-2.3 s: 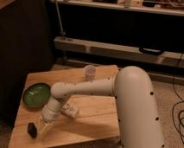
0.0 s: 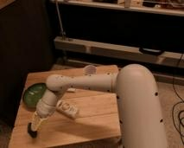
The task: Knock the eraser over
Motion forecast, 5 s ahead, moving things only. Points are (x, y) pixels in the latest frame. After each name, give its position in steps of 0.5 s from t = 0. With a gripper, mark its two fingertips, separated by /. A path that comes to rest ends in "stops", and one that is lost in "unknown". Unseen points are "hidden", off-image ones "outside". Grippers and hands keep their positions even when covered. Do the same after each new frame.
robot's right gripper: (33, 131)/(31, 130) (32, 131)/(31, 129) (34, 131)/(33, 129) (35, 132)/(34, 131) (38, 135)/(37, 133) (36, 138)/(35, 137) (37, 139)/(36, 138) (37, 137)/(36, 136) (39, 135)/(38, 133) (41, 132)/(40, 131) (41, 132)/(40, 130)

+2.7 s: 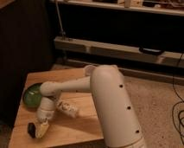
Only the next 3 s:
robot's right gripper: (36, 138)/(35, 137) (37, 138)/(36, 137) (38, 137)/(37, 136) (39, 133)/(38, 132) (41, 131)/(40, 130) (40, 131)/(39, 130) (37, 132)/(36, 131)

